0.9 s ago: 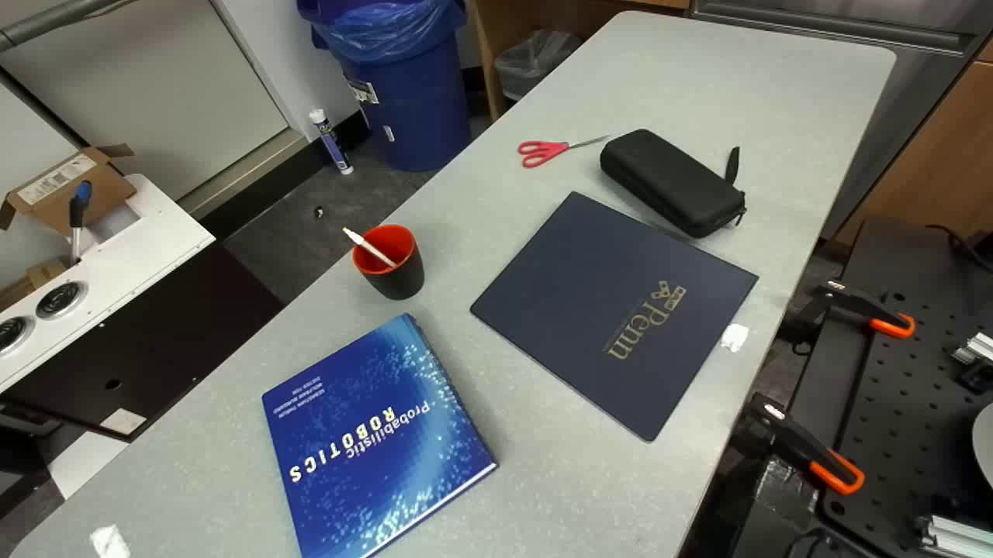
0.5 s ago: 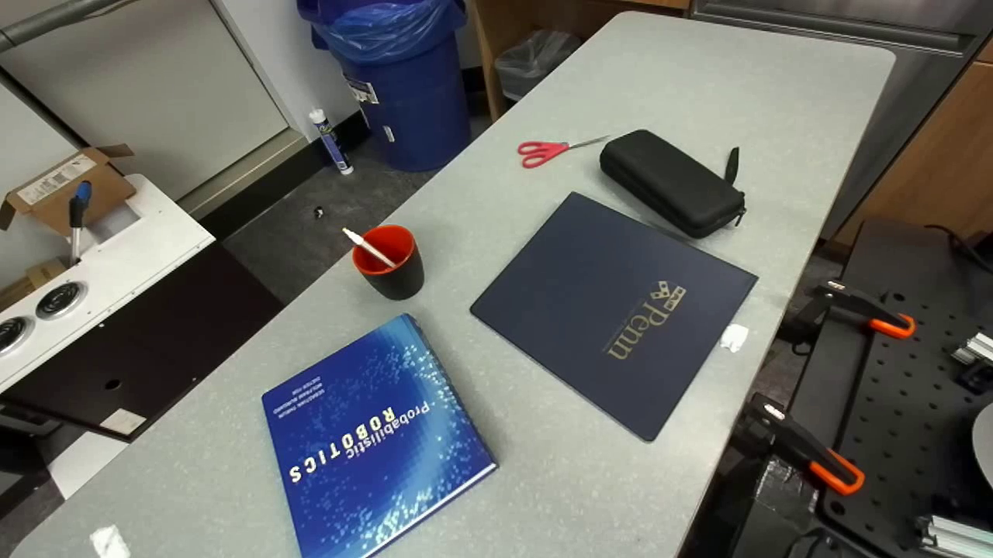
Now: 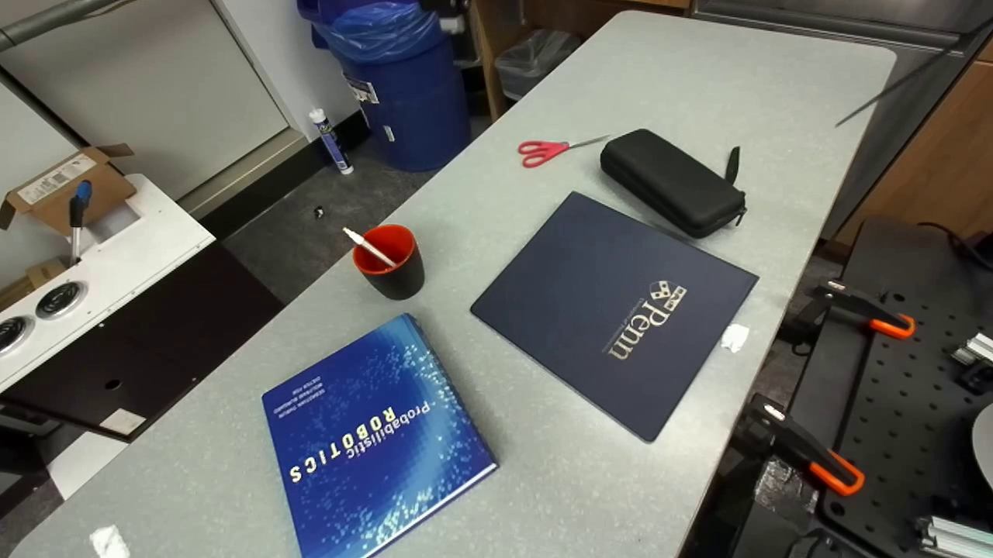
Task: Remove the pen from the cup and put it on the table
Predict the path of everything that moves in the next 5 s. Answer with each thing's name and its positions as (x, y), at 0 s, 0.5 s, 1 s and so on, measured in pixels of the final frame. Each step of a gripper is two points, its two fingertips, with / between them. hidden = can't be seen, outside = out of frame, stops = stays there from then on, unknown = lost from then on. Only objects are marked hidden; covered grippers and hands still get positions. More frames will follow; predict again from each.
white pen: (375, 253) (375, 253) (375, 253) (375, 253) (375, 253) (375, 253) (375, 253) (375, 253) (375, 254) (369, 220) (354, 146)
gripper: (513, 23)/(470, 59) (506, 30)/(463, 66) (460, 87)/(416, 127) (405, 167)/(367, 213) (384, 183)/(346, 231) (377, 189)/(340, 235) (374, 200)/(338, 245) (363, 223)/(341, 252) (350, 233)/(347, 238) (334, 211)/(330, 216) (309, 104)/(303, 108)

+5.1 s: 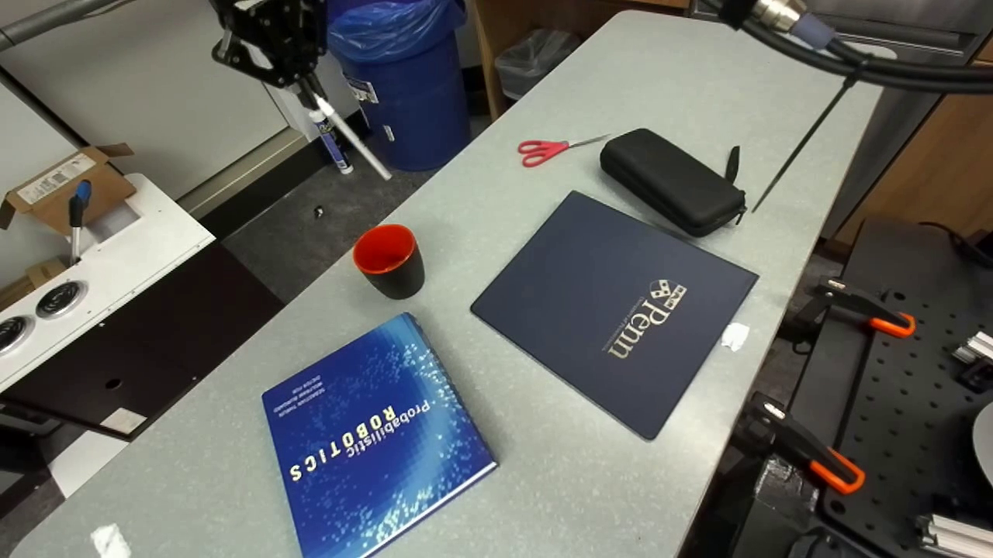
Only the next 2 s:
white pen: (352, 136) (448, 175) (483, 217) (503, 225) (506, 224)
gripper: (323, 97)/(318, 102) (442, 161)/(438, 166) (471, 206)/(466, 211) (473, 182)/(449, 205) (475, 158)/(436, 194)

